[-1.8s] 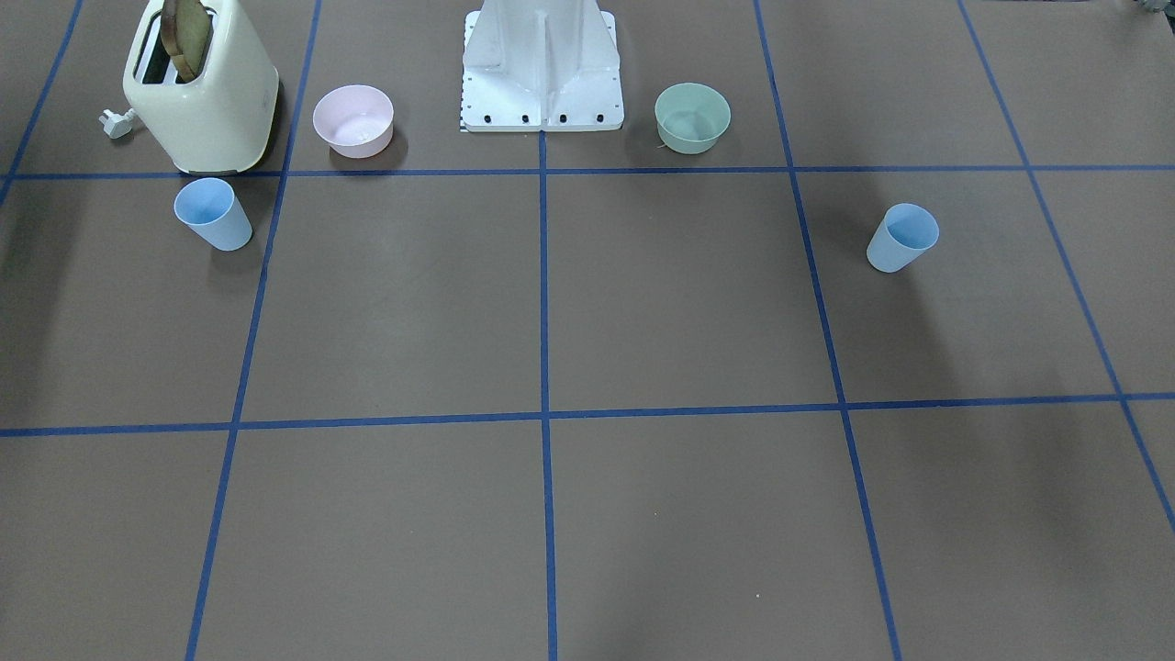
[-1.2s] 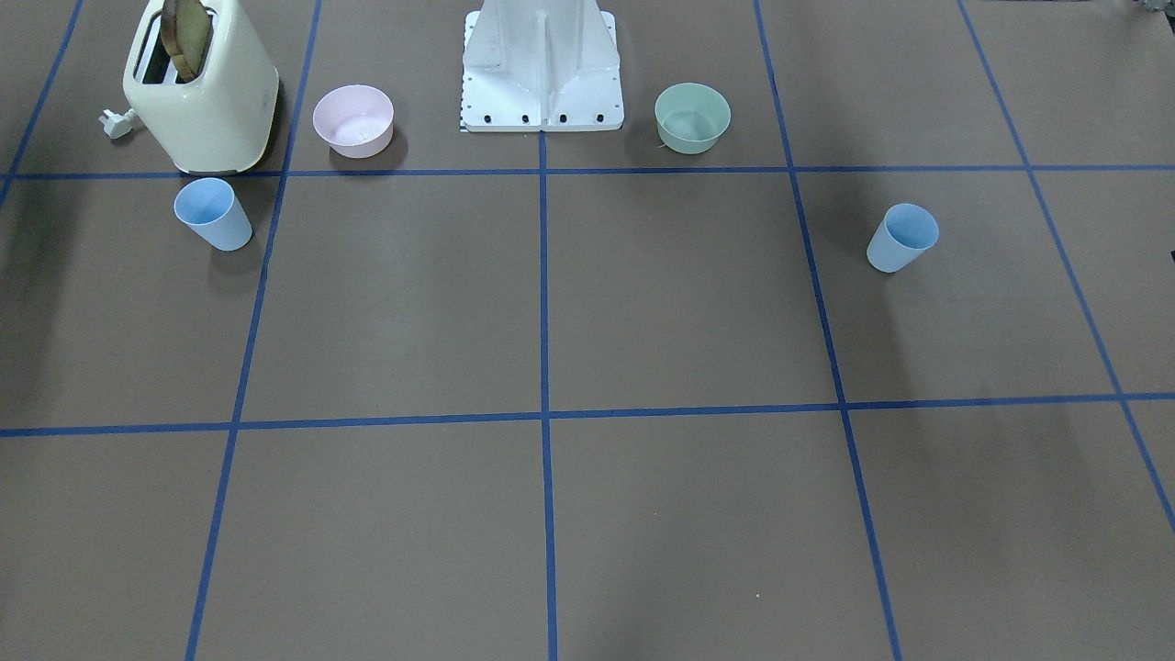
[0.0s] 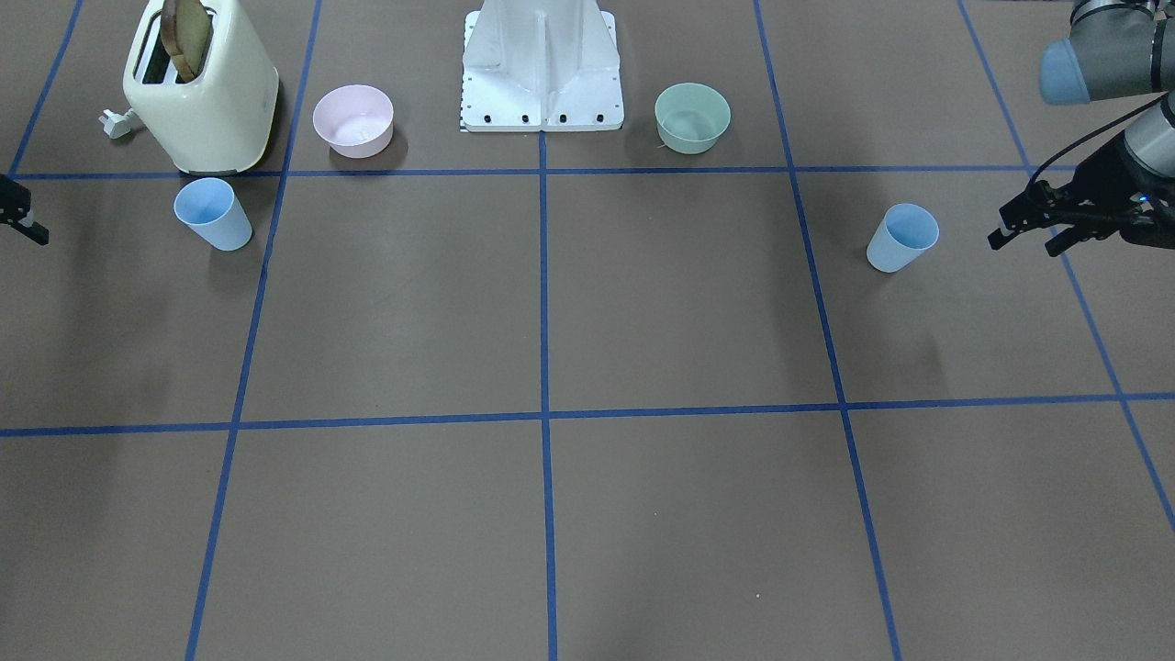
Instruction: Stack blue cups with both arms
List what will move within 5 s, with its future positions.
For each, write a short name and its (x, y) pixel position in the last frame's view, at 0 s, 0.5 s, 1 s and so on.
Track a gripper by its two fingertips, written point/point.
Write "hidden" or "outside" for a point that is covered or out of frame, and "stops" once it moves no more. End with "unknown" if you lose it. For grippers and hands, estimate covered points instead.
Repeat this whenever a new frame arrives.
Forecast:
light blue cup: (901, 239) (901, 239) (901, 239) (901, 239) (901, 239) (901, 239) (898, 238) (888, 236) (824, 245) (738, 258) (653, 272)
robot's left gripper: (1045, 253)/(991, 245) (1013, 237)/(960, 229) (976, 233)/(923, 227) (962, 233)/(915, 227) (956, 239)/(912, 233) (941, 242)/(919, 239) (928, 240)/(924, 239) (919, 236)/(918, 236) (866, 248)/(864, 247) (787, 264)/(786, 264) (682, 263)/(680, 263)
robot's right gripper: (45, 241)/outside (103, 228)/(37, 262) (120, 218)/(55, 254) (135, 216)/(70, 251) (144, 217)/(79, 252) (158, 216)/(94, 251) (163, 214)/(101, 251) (170, 215)/(108, 251) (184, 214)/(122, 250) (195, 214)/(134, 249) (205, 215)/(150, 248)

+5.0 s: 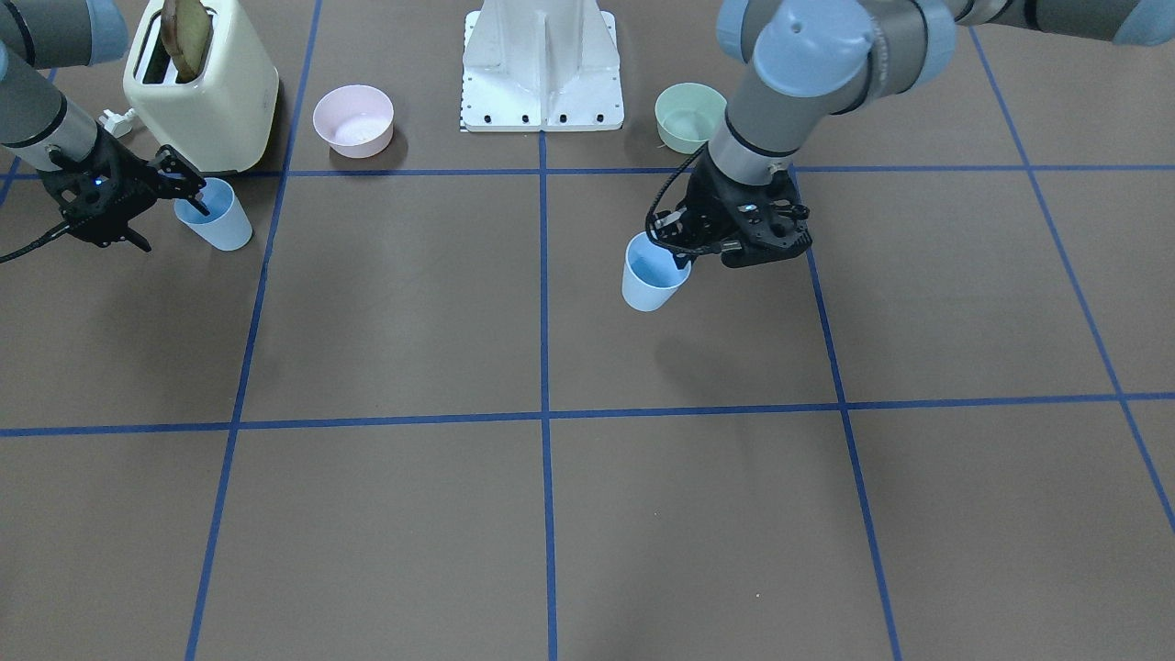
light blue cup: (654, 272) (621, 272) (589, 273) (568, 279) (556, 289) (545, 298) stops
light blue cup: (213, 215) (213, 215) (213, 215) (215, 214) (218, 211) (220, 209) (215, 208) (225, 209) (278, 217) (331, 224) (392, 233)
robot's left gripper: (683, 263)/(682, 263) (620, 265)/(618, 266) (607, 263)/(605, 264) (591, 273)/(590, 274) (580, 287)/(578, 287) (574, 287)/(570, 288) (589, 284)/(552, 288) (589, 280)/(550, 283) (641, 280)/(598, 280) (757, 286)/(712, 282) (898, 292)/(846, 284)
robot's right gripper: (205, 215)/(150, 248) (209, 215)/(161, 244) (207, 199)/(157, 230) (211, 200)/(173, 225) (205, 207)/(186, 220) (201, 213)/(191, 220) (188, 219)/(187, 220) (186, 217)/(185, 218) (218, 237)/(216, 238) (281, 241)/(279, 242) (388, 235)/(386, 236)

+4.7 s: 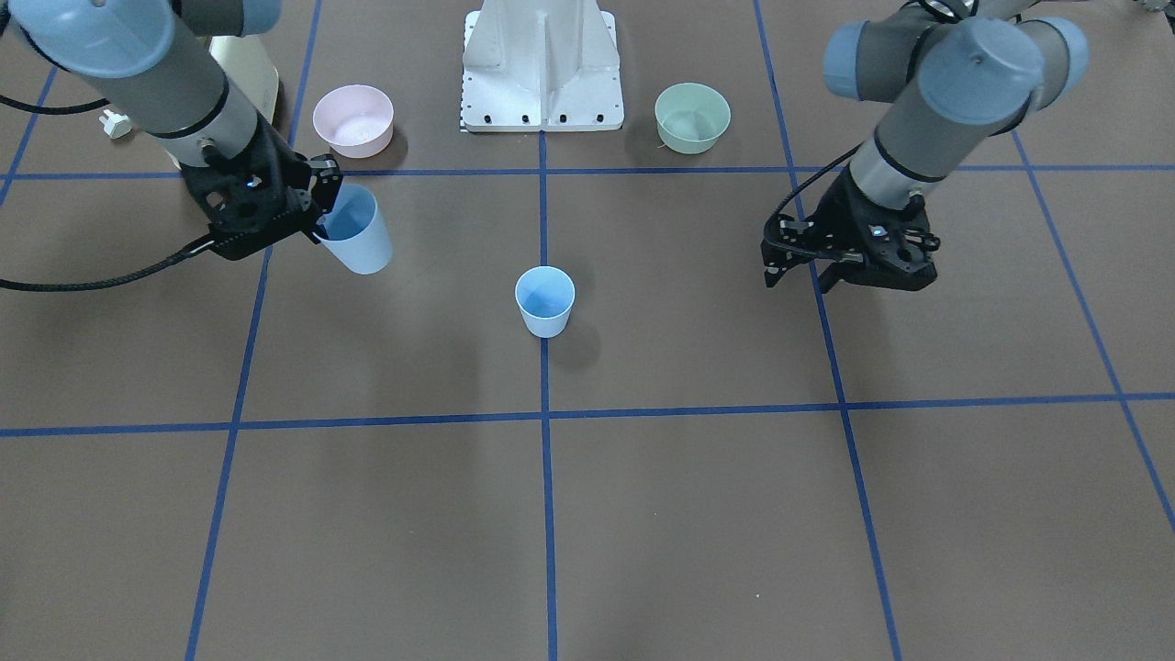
light blue cup: (354, 228) (422, 237) (490, 247) (537, 257) (537, 270) (539, 279) (542, 289) stops
robot's left gripper: (814, 288)/(767, 282) (952, 292)/(896, 283) (1025, 284)/(966, 275) (1126, 280)/(1059, 269) (1158, 273)/(1091, 265) (1166, 269)/(1099, 261) outside/(1147, 255) outside stops
robot's right gripper: (322, 239)/(320, 240) (439, 236)/(437, 237) (505, 259)/(503, 260) (511, 265)/(509, 266) (510, 279)/(508, 280) (518, 281)/(514, 282) (492, 300)/(448, 315) (330, 386)/(237, 398) (56, 463)/outside outside outside

